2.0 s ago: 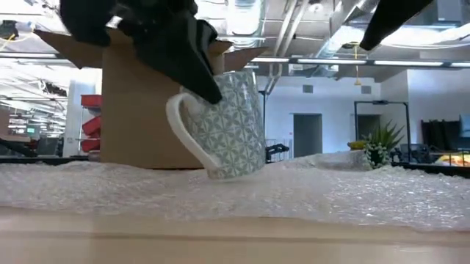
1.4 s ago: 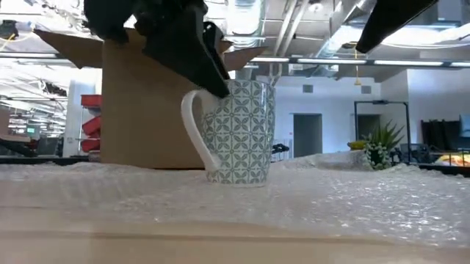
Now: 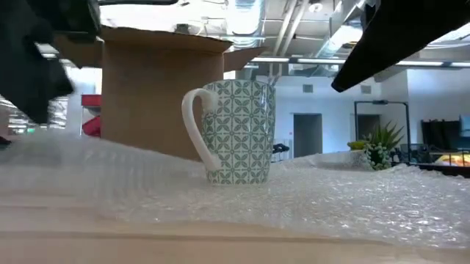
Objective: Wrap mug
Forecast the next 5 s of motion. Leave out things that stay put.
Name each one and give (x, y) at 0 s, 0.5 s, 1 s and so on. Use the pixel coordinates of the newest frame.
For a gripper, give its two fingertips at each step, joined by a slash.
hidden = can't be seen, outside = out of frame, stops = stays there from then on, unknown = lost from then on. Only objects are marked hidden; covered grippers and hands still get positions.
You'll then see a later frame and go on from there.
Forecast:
clear bubble wrap sheet: (241, 188) (242, 190) (234, 185) (216, 165) (202, 151) (206, 154) (216, 159) (222, 163) stops
right gripper: (339, 92)/(332, 87) (334, 87)/(328, 80) (331, 83)/(324, 76) (324, 82)/(317, 76) (325, 82)/(319, 75) (313, 64)/(305, 56) (286, 36)/(274, 27) (267, 28)/(253, 17) (259, 47)/(248, 34) (251, 67)/(243, 52) (237, 74)/(231, 60)

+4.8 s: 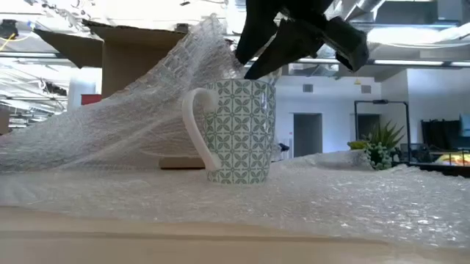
green patterned mug: (234, 131) (234, 131) (234, 131) (234, 131) (235, 131) (245, 132) stops
clear bubble wrap sheet: (223, 163) (217, 158) (225, 151) (255, 141) (277, 126) (267, 146) (265, 142) (238, 140) (235, 144) (234, 143) (243, 134)
right gripper: (247, 78)/(239, 62) (223, 67)/(219, 58) (209, 61)/(206, 55) outside outside outside outside (338, 62)/(333, 57) (415, 142)/(406, 139) (336, 100)/(327, 98) (332, 137)/(324, 134)

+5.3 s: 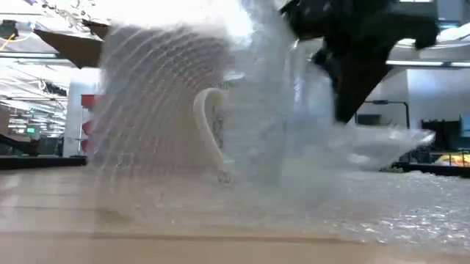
green patterned mug: (245, 131) (256, 132) (256, 132) (257, 132) (263, 131) (266, 131) (268, 131) (269, 132) (271, 132) stops
clear bubble wrap sheet: (251, 131) (279, 136) (269, 153) (270, 150) (292, 155) (284, 144) (293, 150) (287, 148) (304, 150) (322, 154) (317, 153)
right gripper: (344, 128)/(336, 125) (394, 98)/(385, 95) (417, 116)/(408, 113) (278, 57)/(272, 55) (275, 100)/(268, 99) (261, 80)/(255, 78) (273, 100)/(266, 98) (267, 87)/(261, 85) (275, 97)/(268, 95) (283, 105)/(276, 103) (275, 71)/(267, 69)

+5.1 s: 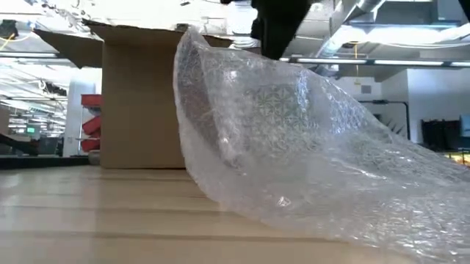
clear bubble wrap sheet: (316, 153) (327, 158) (323, 158) (319, 160) (322, 159) (319, 160) (316, 160) (322, 156) (320, 160) (313, 166) (313, 166)
right gripper: (273, 65)/(265, 62) (279, 116)/(272, 114) (276, 98)/(269, 97) (276, 105)/(269, 103) (274, 82)/(266, 80) (282, 89)/(275, 87) (292, 104)/(285, 101) (278, 78)/(272, 76) (273, 71)/(267, 68) (280, 91)/(273, 89) (278, 71)/(271, 69)

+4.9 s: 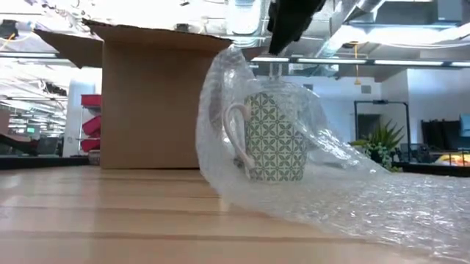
clear bubble wrap sheet: (311, 167) (317, 161) (328, 142) (330, 139) (332, 141) (332, 142) (325, 144) (318, 151) (315, 160) (317, 159) (319, 159)
left gripper: outside outside outside outside outside outside outside (275, 87)/(281, 81) outside outside (179, 43)/(184, 37)
right gripper: (276, 55)/(269, 53) (285, 136)/(278, 134) (269, 91)/(263, 88) (308, 24)/(303, 22) outside (436, 46)/(430, 40) (368, 61)/(363, 55) (310, 78)/(305, 73) (285, 95)/(279, 91) (284, 102)/(277, 99) (283, 116)/(275, 113)

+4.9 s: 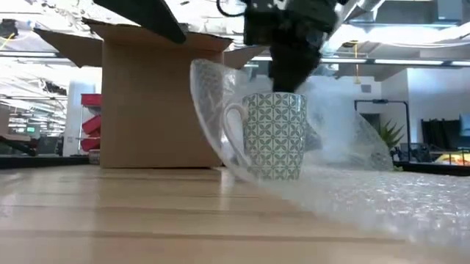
clear bubble wrap sheet: (319, 158) (319, 158) (308, 144) (314, 150) (316, 155) (301, 152) (298, 156) (297, 157) (301, 167) (305, 175) (305, 176)
left gripper: (180, 43)/(185, 38) (177, 41)/(183, 36) (175, 40)/(180, 35) (173, 38)/(178, 33) (172, 36)/(177, 31) (171, 36)/(176, 31) (171, 36)/(176, 31) (171, 36)/(176, 31) (171, 36)/(176, 31) (163, 38)/(168, 33) (140, 43)/(146, 37)
right gripper: (283, 107)/(276, 105) (280, 128)/(273, 126) (272, 80)/(266, 78) (271, 84)/(264, 82) (269, 89)/(262, 86) (269, 111)/(262, 109) (268, 110)/(261, 108) (256, 84)/(249, 80) (259, 87)/(252, 85) (279, 100)/(272, 97) (316, 103)/(311, 100)

